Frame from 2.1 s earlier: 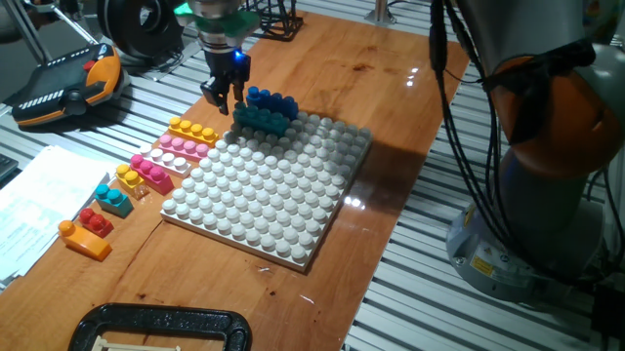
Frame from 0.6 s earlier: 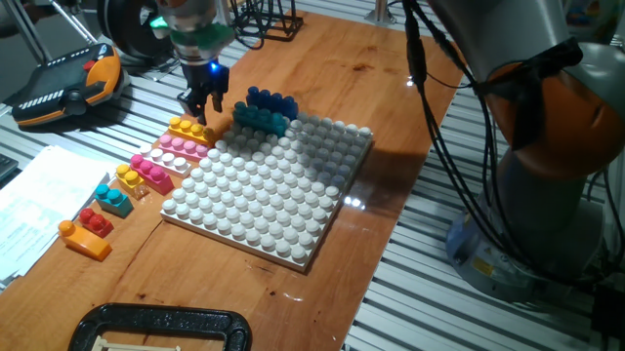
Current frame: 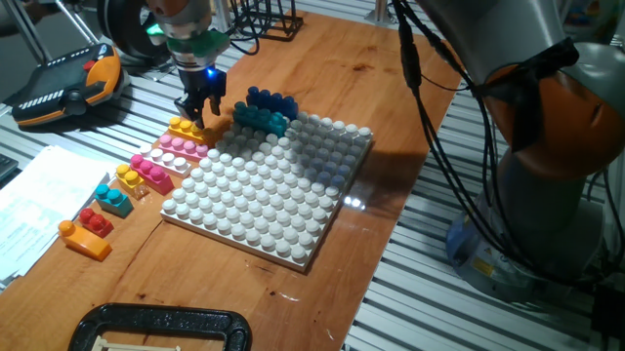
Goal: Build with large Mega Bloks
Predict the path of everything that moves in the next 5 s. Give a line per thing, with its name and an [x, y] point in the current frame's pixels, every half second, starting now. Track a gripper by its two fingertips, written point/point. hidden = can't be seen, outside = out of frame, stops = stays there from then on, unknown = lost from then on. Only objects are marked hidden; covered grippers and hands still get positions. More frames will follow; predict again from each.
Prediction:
long yellow block: [192, 134] [192, 134] [192, 134] [192, 134] [193, 134] [194, 131] [203, 120] [211, 117] [220, 118] stops
gripper: [203, 127]/[217, 115] [203, 127]/[217, 115] [195, 129]/[209, 117] [189, 133]/[204, 122] [189, 135]/[201, 126] [193, 129]/[199, 123] [197, 117]/[204, 111] [208, 114]/[215, 109] [217, 116]/[223, 110] stops

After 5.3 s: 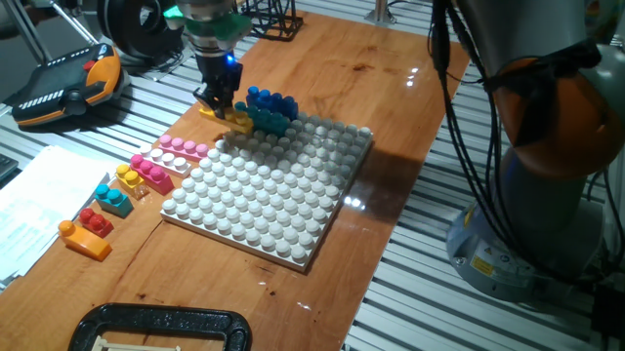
long yellow block: [226, 119] [237, 129] [244, 135] [246, 138] [247, 139] [248, 140] stops
gripper: [223, 117]/[230, 111] [235, 128]/[242, 122] [241, 132]/[247, 126] [245, 134]/[251, 128] [246, 137]/[252, 131] [246, 141]/[252, 135] [247, 144]/[252, 138] [247, 145]/[252, 139] [246, 146]/[252, 140] [238, 142]/[250, 131] [226, 127]/[238, 116]

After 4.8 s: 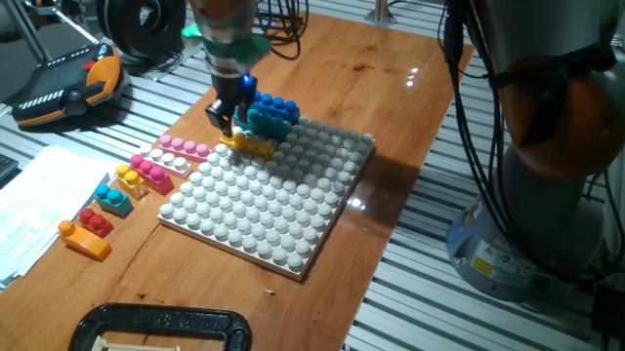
gripper: [230, 135]/[244, 122] [226, 121]/[232, 115] [229, 118]/[229, 118] [228, 118]/[228, 118] [213, 111]/[215, 109] [209, 107]/[209, 107] [210, 106]/[210, 106] [209, 107]/[209, 107] [187, 111]/[187, 111] [174, 133]/[174, 133] [169, 139]/[171, 136]

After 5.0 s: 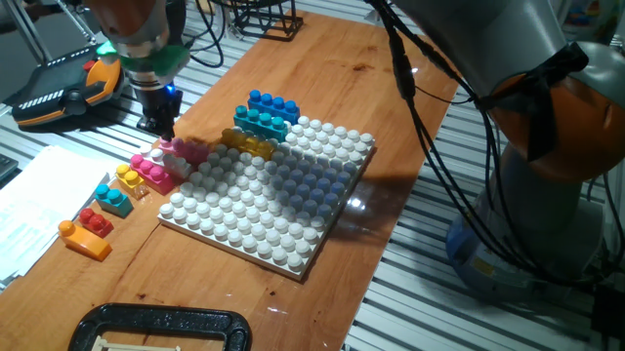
long light pink block: [184, 150] [184, 150] [184, 150] [184, 151] [182, 152] [181, 149] [181, 140] [192, 138] [202, 144] [207, 146] [216, 150]
gripper: [169, 139]/[171, 136] [172, 140]/[179, 133] [177, 144]/[184, 136] [177, 151]/[189, 137] [182, 152]/[189, 144] [178, 149]/[184, 141] [175, 136]/[181, 130] [187, 131]/[194, 124] [202, 142]/[208, 134] [202, 142]/[208, 135] [214, 142]/[220, 134]

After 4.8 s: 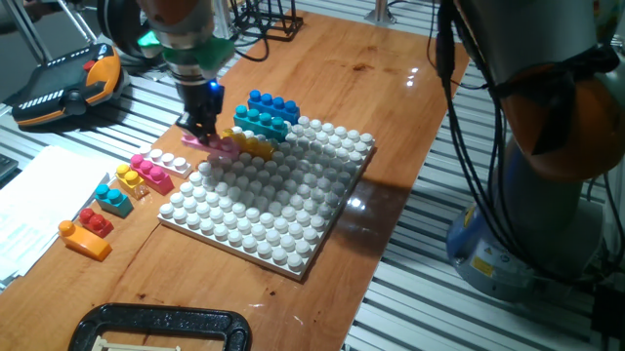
long light pink block: [211, 146] [224, 154] [234, 161] [233, 163] stops
gripper: [206, 142]/[212, 134] [226, 149]/[233, 141] [232, 155]/[238, 148] [230, 158]/[236, 151] [230, 160]/[236, 153] [230, 163]/[236, 156] [231, 166]/[237, 159] [231, 167]/[237, 160] [231, 167]/[237, 160] [227, 162]/[235, 154] [217, 148]/[226, 139]

